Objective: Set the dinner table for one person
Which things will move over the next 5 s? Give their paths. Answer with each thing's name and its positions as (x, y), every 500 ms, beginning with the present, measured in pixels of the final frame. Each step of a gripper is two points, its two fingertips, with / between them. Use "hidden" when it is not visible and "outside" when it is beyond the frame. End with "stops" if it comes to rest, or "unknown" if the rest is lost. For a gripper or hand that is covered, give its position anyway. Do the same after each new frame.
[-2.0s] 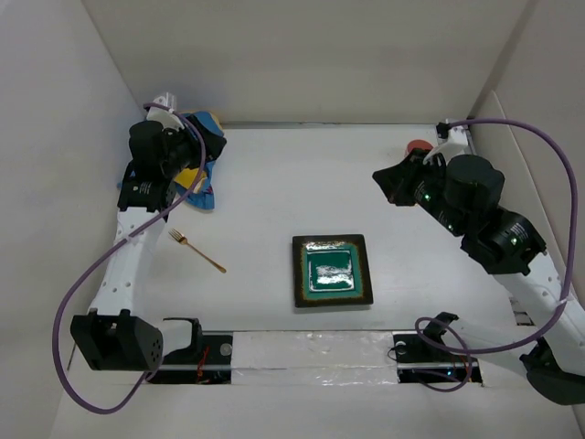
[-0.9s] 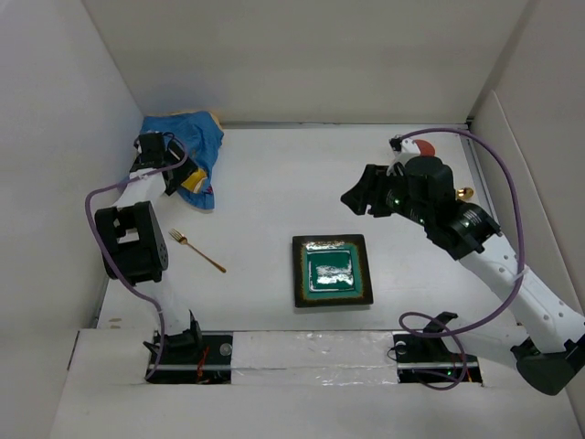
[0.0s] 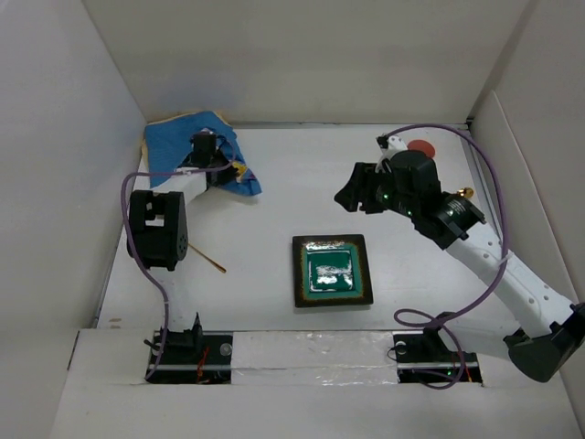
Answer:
blue Pikachu placemat: (194, 157) (231, 167) (244, 172) (246, 173) (246, 173) (246, 173) (248, 169) (249, 166) (270, 132) (292, 149) (291, 193)
robot's left gripper: (238, 174)/(239, 173) (279, 182)/(293, 175) (214, 211)/(224, 200) (213, 237)/(221, 227) (214, 228)/(217, 224) (212, 227)/(213, 225) (202, 203)/(203, 201) (198, 191)/(200, 189) (187, 101)/(189, 99) (202, 166)/(203, 164) (208, 197)/(209, 195)
robot's right gripper: (335, 196)/(352, 195) (343, 177)/(365, 179) (352, 184)/(352, 184) (351, 188)/(351, 188) (340, 189)/(348, 192) (331, 197)/(344, 202) (321, 190)/(333, 195) (324, 191)/(324, 191) (347, 87)/(347, 87) (363, 192)/(363, 192) (366, 219)/(385, 224)

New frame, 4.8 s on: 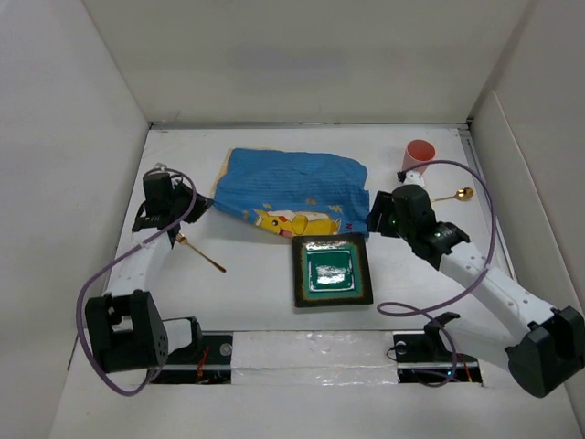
blue Pikachu placemat: (292, 191) (289, 195) (289, 196) (289, 196) (291, 188) (303, 147) (312, 146) (298, 136) (300, 136) (303, 164) (304, 184)
robot's left gripper: (210, 202)/(211, 200) (211, 210)/(213, 208) (214, 213)/(215, 211) (214, 213)/(215, 211) (213, 212)/(215, 211) (193, 110)/(194, 108) (182, 73)/(183, 71) (196, 87)/(197, 85) (211, 148)/(212, 146) (225, 207)/(226, 206) (224, 226)/(225, 225)
robot's right gripper: (367, 218)/(383, 221) (365, 228)/(380, 239) (359, 226)/(368, 236) (359, 228)/(363, 233) (360, 223)/(360, 223) (402, 110)/(402, 110) (442, 75)/(442, 75) (398, 74)/(398, 74) (389, 128)/(389, 128) (381, 195)/(381, 195) (384, 215)/(384, 215)

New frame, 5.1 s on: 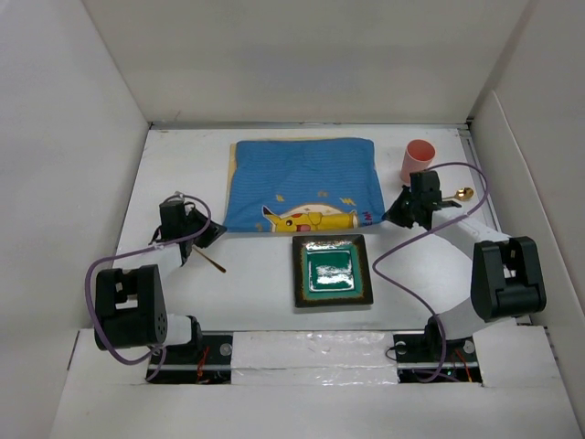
square green plate: (332, 270) (332, 270) (332, 270) (332, 270) (324, 268) (334, 255) (313, 201) (300, 181) (297, 193) stops
robot's left gripper: (223, 229)/(224, 228) (219, 243)/(224, 238) (214, 207)/(218, 204) (252, 191)/(255, 190) (267, 206)/(270, 204) (253, 178)/(259, 176) (240, 171)/(248, 168) (241, 175)/(249, 172) (242, 178)/(250, 176) stops
robot's right gripper: (384, 216)/(384, 216) (383, 223)/(388, 226) (390, 221)/(390, 221) (363, 266)/(374, 275) (355, 275)/(356, 276) (364, 262)/(364, 262) (340, 200)/(340, 200) (325, 182)/(325, 182) (322, 195)/(323, 196) (329, 183)/(341, 190) (415, 134)/(419, 137)

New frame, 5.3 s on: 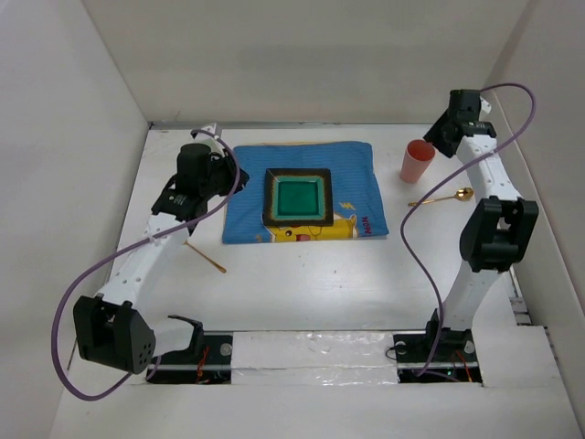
pink cup: (417, 160) (401, 139) (376, 120) (357, 148) stops
gold fork: (197, 251) (197, 251) (197, 251) (197, 251) (197, 251) (197, 251) (197, 251) (195, 250) (196, 246) (210, 230) (246, 194)
robot's left gripper: (244, 176)/(248, 175) (244, 182)/(248, 181) (243, 184)/(247, 183) (224, 189)/(231, 187) (189, 215)/(201, 205) (175, 238)/(185, 227) (185, 255)/(194, 245) (188, 249)/(191, 245) (189, 246)/(190, 244) (204, 217)/(206, 216) (243, 183)/(246, 183)
robot's right gripper: (431, 141)/(440, 149) (434, 161)/(434, 161) (387, 110)/(387, 110) (373, 144)/(373, 144) (371, 142)/(377, 144) (374, 119)/(392, 127) (362, 139)/(362, 139) (341, 168)/(341, 168) (346, 165)/(346, 165) (359, 163)/(359, 163) (380, 177)/(380, 177)

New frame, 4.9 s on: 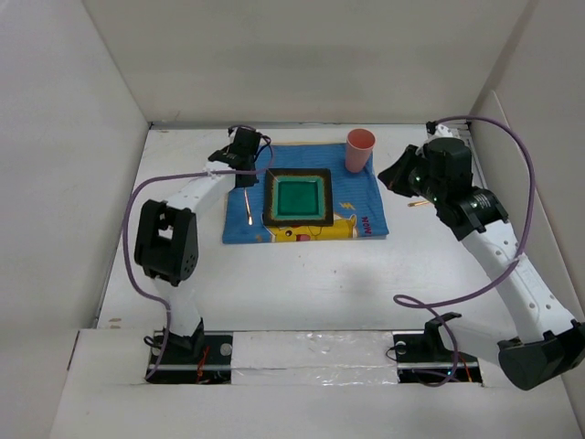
gold spoon: (442, 198) hidden (442, 198) (442, 198) (442, 198) (442, 200) (442, 198) (435, 169) (374, 173) (345, 194) (345, 196)
robot's left gripper: (242, 183)/(245, 183) (244, 191)/(247, 191) (245, 191)/(248, 191) (242, 187)/(254, 187) (239, 145)/(256, 144) (240, 166)/(257, 165) (232, 166)/(249, 165) (242, 171)/(258, 171) (241, 167)/(257, 166) (240, 178)/(256, 176) (240, 181)/(255, 179)
robot's right gripper: (378, 174)/(378, 174) (394, 189)/(394, 189) (422, 191)/(422, 191) (454, 186)/(460, 195) (448, 198)/(453, 206) (448, 194)/(451, 199) (447, 203)/(447, 203) (445, 163)/(445, 163) (358, 173)/(358, 173) (345, 190)/(345, 190) (347, 193)/(347, 193)

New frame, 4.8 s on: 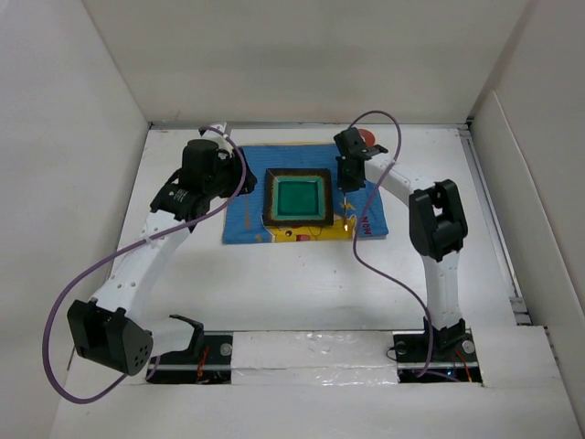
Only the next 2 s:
robot's left gripper: (240, 181)/(256, 179) (241, 184)/(256, 182) (241, 182)/(257, 180) (237, 169)/(253, 166) (191, 117)/(216, 109)
robot's right gripper: (346, 190)/(346, 190) (348, 190)/(348, 190) (338, 189)/(344, 189) (322, 169)/(352, 174) (464, 118)/(486, 137)

